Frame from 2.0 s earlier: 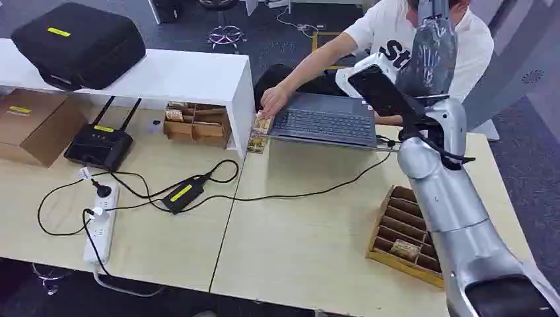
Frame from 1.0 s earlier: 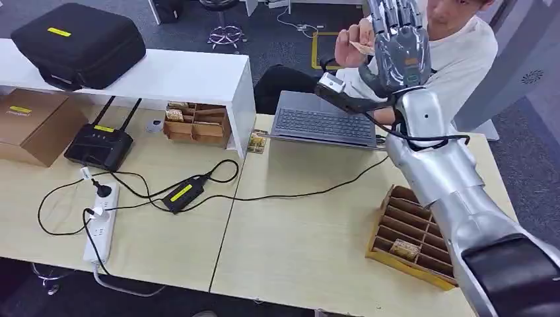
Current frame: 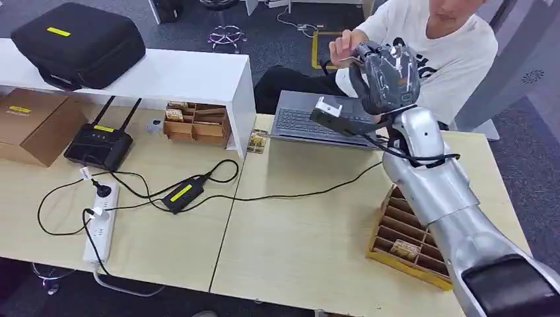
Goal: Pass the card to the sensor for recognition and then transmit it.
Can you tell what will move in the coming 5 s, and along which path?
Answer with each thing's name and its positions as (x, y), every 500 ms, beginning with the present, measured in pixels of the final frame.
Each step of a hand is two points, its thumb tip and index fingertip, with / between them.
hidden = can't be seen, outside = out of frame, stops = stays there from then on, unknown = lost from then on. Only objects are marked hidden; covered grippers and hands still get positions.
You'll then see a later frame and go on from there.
yellow printed card: (354, 60) (451, 111) (539, 167) (549, 197) hidden hidden hidden hidden (527, 132) (425, 84) (327, 76)
five-fingered robot hand: (353, 65)/(357, 52) (453, 113)/(458, 103) (542, 168)/(550, 158) (555, 198)/(559, 188) outside outside outside outside (527, 134)/(537, 123) (424, 89)/(428, 75) (347, 65)/(342, 49)
human hand: (348, 61)/(345, 53) (305, 41)/(298, 39) (294, 58)/(289, 59) (295, 60)/(290, 63) (295, 61)/(290, 64) (295, 63)/(290, 65) (295, 63)/(289, 66) (294, 63)/(289, 66) (298, 61)/(293, 65) (331, 57)/(329, 53) (324, 75)/(322, 70)

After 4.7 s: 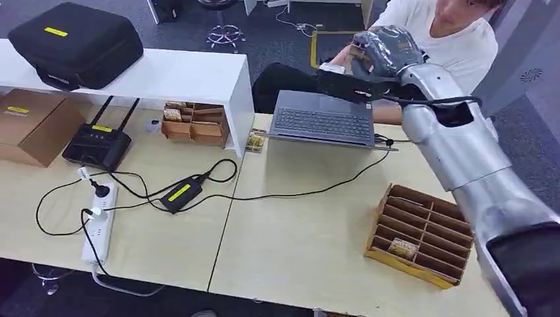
yellow printed card: (358, 52) (307, 92) (256, 132) (259, 140) stops
five-fingered robot hand: (355, 59)/(354, 43) (342, 70)/(334, 53) (329, 81)/(313, 62) (367, 123)/(353, 77) (388, 157)/(381, 104) (405, 190)/(406, 133) (415, 216)/(422, 157) (396, 217)/(401, 162) (407, 217)/(409, 163) (414, 211)/(414, 173) (415, 201)/(415, 186)
human hand: (351, 54)/(350, 46) (306, 89)/(303, 85) (262, 124)/(255, 124) (279, 85)/(273, 89) (283, 77)/(277, 82) stops

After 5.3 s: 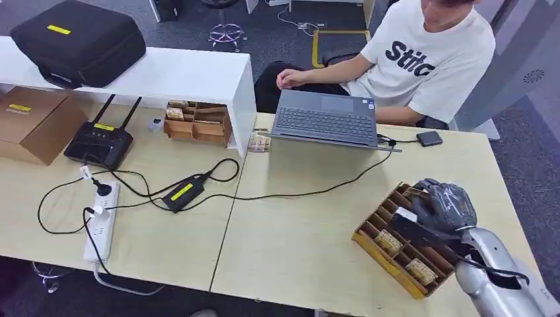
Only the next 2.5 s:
yellow printed card: (418, 194) (426, 136) (395, 59) (344, 55) hidden (261, 130)
five-fingered robot hand: (416, 199)/(417, 186) (427, 137)/(431, 123) (393, 59)/(395, 40) (342, 58)/(342, 40) (331, 76)/(328, 57) (354, 80)/(343, 49)
human hand: (283, 77)/(279, 85) (290, 74)/(284, 81) (320, 61)/(309, 60) (324, 60)/(314, 57) (325, 69)/(321, 74) (284, 106)/(277, 108)

